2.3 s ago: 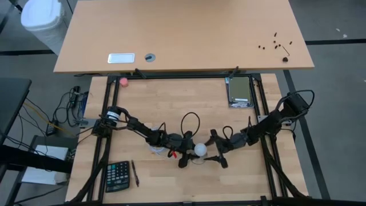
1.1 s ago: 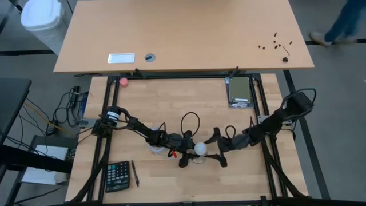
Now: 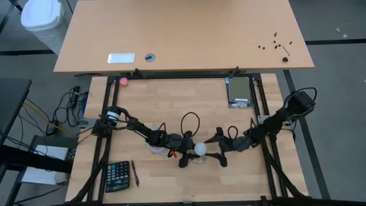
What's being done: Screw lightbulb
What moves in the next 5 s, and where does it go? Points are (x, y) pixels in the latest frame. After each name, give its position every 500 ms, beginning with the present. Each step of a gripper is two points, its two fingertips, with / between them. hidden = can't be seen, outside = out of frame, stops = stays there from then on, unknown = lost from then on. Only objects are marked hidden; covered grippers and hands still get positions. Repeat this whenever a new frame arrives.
robot's right gripper: (205, 155)/(204, 143) (203, 159)/(200, 147) (210, 171)/(205, 159) (202, 157)/(201, 145) (211, 172)/(206, 160) (202, 156)/(201, 144) (209, 172)/(206, 159) (202, 158)/(201, 146) (207, 163)/(207, 151) (203, 161)/(202, 149) (205, 159)/(205, 147)

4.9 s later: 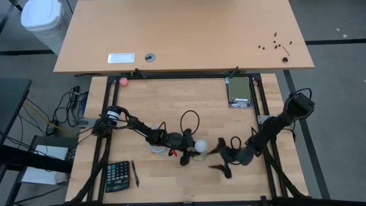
white lightbulb: (201, 146) (201, 147) (201, 147) (200, 150) (199, 152) (199, 153) (199, 153) (199, 153) (199, 151) (201, 149) (201, 148)
robot's right gripper: (208, 166)/(206, 154) (202, 155)/(201, 143) (205, 155)/(201, 143) (208, 154)/(202, 143) (204, 158)/(197, 147) (201, 160)/(193, 150) (200, 159)/(195, 152) (199, 159)/(195, 153) (199, 158)/(197, 152) (200, 157)/(198, 150) (199, 155)/(199, 149)

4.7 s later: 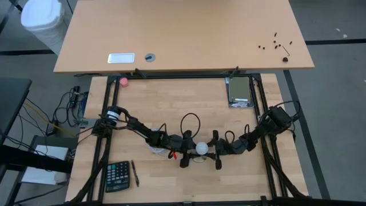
white lightbulb: (202, 148) (200, 148) (200, 145) (200, 141) (200, 140) (200, 140) (201, 147) (198, 153) stops
round lamp socket base: (199, 154) (199, 154) (198, 151) (198, 147) (199, 146) (199, 146) (199, 153) (196, 161) stops
robot's left gripper: (200, 145)/(200, 152) (200, 143)/(200, 151) (200, 141)/(200, 149) (199, 139)/(200, 146) (198, 136)/(200, 143) (199, 139)/(201, 146) (200, 148)/(199, 155) (197, 158)/(194, 164) stops
robot's right gripper: (201, 156)/(200, 149) (199, 155)/(199, 149) (198, 151)/(200, 145) (197, 146)/(201, 141) (196, 143)/(200, 138) (195, 151)/(202, 139) (207, 152)/(210, 139) (206, 159)/(202, 146) (201, 163)/(195, 151) (197, 165)/(191, 155) (196, 163)/(192, 155)

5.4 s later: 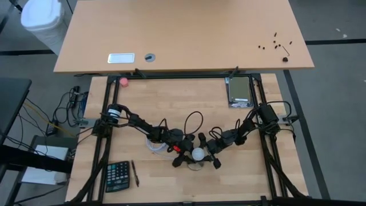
round lamp socket base: (196, 162) (196, 160) (197, 157) (197, 156) (198, 155) (198, 154) (198, 154) (197, 158) stops
robot's left gripper: (198, 156)/(196, 162) (199, 152)/(197, 159) (200, 147)/(199, 154) (200, 145)/(200, 152) (200, 144)/(200, 151) (200, 144)/(200, 151) (200, 147)/(199, 154) (199, 153)/(197, 160) stops
robot's right gripper: (196, 162)/(192, 155) (195, 161)/(193, 154) (195, 157)/(195, 149) (193, 153)/(195, 146) (192, 151)/(195, 144) (192, 155)/(197, 143) (204, 159)/(202, 146) (200, 162)/(195, 149) (200, 162)/(195, 151) (199, 160)/(195, 152) (197, 159)/(194, 152)

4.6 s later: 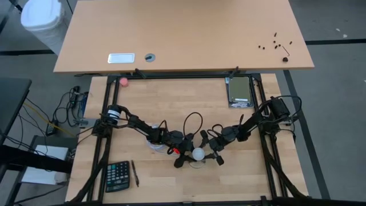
white lightbulb: (198, 154) (198, 154) (200, 151) (201, 146) (202, 144) (202, 142) (202, 141) (202, 140) (202, 140) (202, 140) (202, 143)
round lamp socket base: (197, 160) (197, 160) (198, 156) (200, 151) (200, 150) (200, 148) (200, 147) (200, 147) (200, 147) (200, 146) (199, 150)
robot's left gripper: (199, 154)/(196, 161) (199, 152)/(197, 159) (199, 147)/(199, 154) (199, 141)/(200, 148) (199, 140)/(200, 147) (199, 141)/(200, 149) (199, 140)/(199, 148) (201, 138)/(201, 147) (204, 138)/(204, 147) (203, 139)/(204, 145) (203, 146)/(202, 153)
robot's right gripper: (199, 160)/(195, 153) (197, 159)/(195, 153) (199, 157)/(198, 150) (199, 150)/(201, 144) (199, 149)/(202, 142) (202, 154)/(205, 140) (207, 148)/(209, 136) (206, 147)/(208, 135) (205, 147)/(207, 135) (205, 149)/(207, 137) (203, 153)/(200, 141)

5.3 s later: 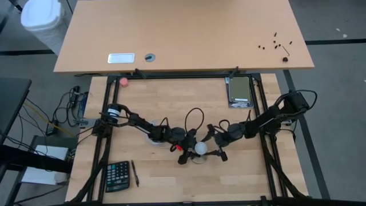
robot's right gripper: (203, 155)/(199, 143) (199, 157)/(195, 147) (198, 156)/(195, 149) (198, 156)/(196, 149) (195, 156)/(195, 149) (194, 154)/(196, 147) (195, 151)/(198, 144) (197, 158)/(199, 145) (203, 156)/(202, 144) (209, 169)/(207, 156) (202, 157)/(201, 145)

